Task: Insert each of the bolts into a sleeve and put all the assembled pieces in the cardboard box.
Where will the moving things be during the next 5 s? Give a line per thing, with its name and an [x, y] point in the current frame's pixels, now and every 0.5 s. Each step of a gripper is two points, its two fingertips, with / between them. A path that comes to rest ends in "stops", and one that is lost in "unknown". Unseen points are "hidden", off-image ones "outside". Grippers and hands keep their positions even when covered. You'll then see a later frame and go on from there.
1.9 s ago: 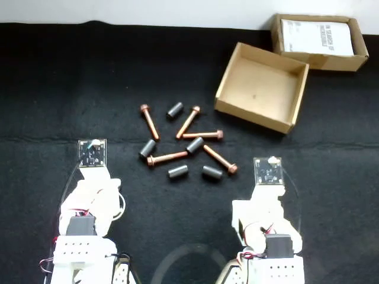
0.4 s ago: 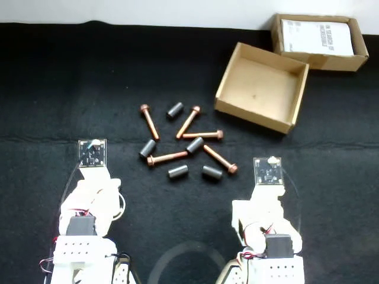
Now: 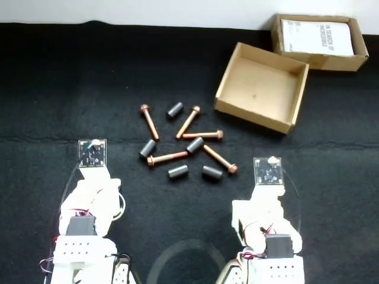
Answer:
right gripper: [248, 205]/[252, 205] [248, 205]/[252, 205] [248, 205]/[252, 205] [248, 205]/[252, 205] [248, 205]/[252, 205] [243, 182]/[247, 182] [236, 167]/[240, 166] [227, 163]/[231, 162] [218, 159]/[222, 158] [221, 160]/[225, 159] [226, 163]/[230, 161]

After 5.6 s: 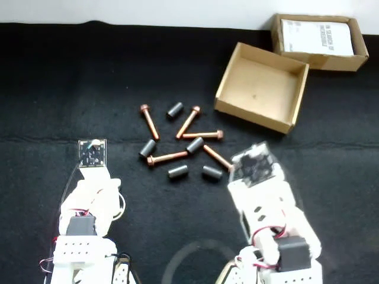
left gripper: [108, 189]/[104, 189] [116, 190]/[113, 190] [121, 186]/[116, 185] [124, 180]/[119, 180] [128, 174]/[122, 174] [132, 167]/[127, 168] [132, 167]/[127, 168] [131, 167]/[126, 168] [129, 166]/[124, 166] [126, 165]/[122, 165] [151, 170]/[146, 169]
right gripper: [233, 166]/[236, 164] [260, 172]/[264, 171] [250, 173]/[255, 171] [232, 172]/[238, 168] [213, 173]/[221, 166] [199, 181]/[208, 168] [205, 179]/[212, 167] [222, 169]/[227, 160] [253, 149]/[262, 144] [285, 128]/[296, 127] [332, 162]/[342, 167]

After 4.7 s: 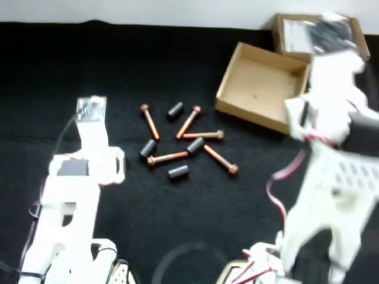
dark metal sleeve: hidden hidden hidden hidden hidden hidden hidden [336, 166] [255, 143] [227, 147] [211, 150]
copper bolt: [221, 160] [221, 160] [221, 160] [221, 160] [221, 160] hidden hidden hidden hidden hidden [192, 62]
left gripper: [126, 164]/[121, 164] [169, 174]/[162, 172] [181, 189]/[172, 179] [201, 169]/[194, 150] [222, 173]/[220, 153] [226, 170]/[228, 158] [232, 150]/[233, 144] [244, 123]/[240, 118] [225, 80]/[218, 76] [209, 65]/[196, 62] [200, 70]/[184, 65]
right gripper: [298, 120]/[310, 121] [355, 191]/[363, 198] outside outside outside outside outside [330, 162]/[343, 167] [246, 140]/[263, 140] [218, 146]/[234, 145] [201, 150]/[217, 149]

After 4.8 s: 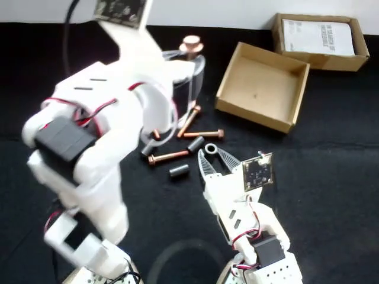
dark metal sleeve: [211, 150] [211, 150] [211, 150] hidden hidden hidden [210, 153] [230, 149] [262, 126] [292, 72] [284, 40]
copper bolt: [191, 51] [192, 79] hidden hidden [213, 137] [209, 140] [210, 149] [230, 143] [264, 118] [294, 63] [285, 37]
left gripper: [200, 57]/[184, 53] [200, 89]/[185, 83] [217, 115]/[207, 111] [218, 129]/[207, 124] [220, 143]/[206, 137] [216, 145]/[202, 138] [230, 160]/[200, 141] [203, 155]/[168, 140] [155, 152]/[133, 147] [130, 165]/[127, 164] [129, 151]/[125, 151]
right gripper: [201, 150]/[217, 149] [201, 150]/[217, 149] [201, 150]/[217, 149] [201, 150]/[217, 149] [201, 150]/[217, 149] [200, 151]/[216, 150] [200, 151]/[217, 150] [219, 144]/[238, 146] [250, 117]/[270, 121] [280, 62]/[300, 69] [275, 41]/[291, 43]

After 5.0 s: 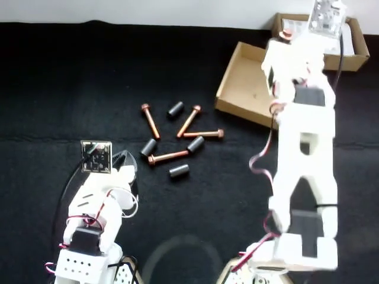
dark metal sleeve: [284, 40] hidden hidden hidden hidden [283, 106] stops
copper bolt: [285, 37] [282, 43] hidden hidden hidden [283, 108] stops
left gripper: [129, 151]/[125, 151] [129, 159]/[125, 159] stops
right gripper: [275, 41]/[291, 43] [273, 58]/[287, 61] [271, 84]/[285, 88] [262, 97]/[281, 101] [235, 103]/[253, 103] [208, 108]/[225, 105] [196, 132]/[212, 131] [189, 142]/[206, 143] [185, 145]/[202, 147] [188, 143]/[202, 145] [197, 135]/[208, 138]

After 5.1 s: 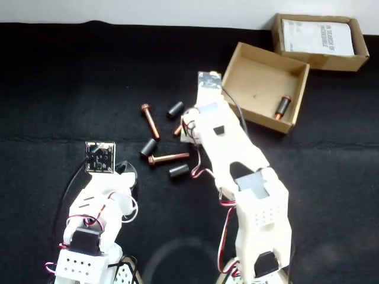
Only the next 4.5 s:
left gripper: [129, 162]/[125, 161] [129, 162]/[125, 161] [129, 162]/[125, 161] [120, 180]/[116, 179] [107, 192]/[104, 191] [106, 182]/[102, 181] [105, 170]/[100, 170] [116, 160]/[111, 158] [153, 150]/[147, 143] [189, 141]/[182, 129]
right gripper: [198, 134]/[208, 137] [221, 125]/[232, 128] [264, 110]/[275, 113] [338, 141]/[347, 148] [368, 210]/[375, 218] outside outside outside outside outside

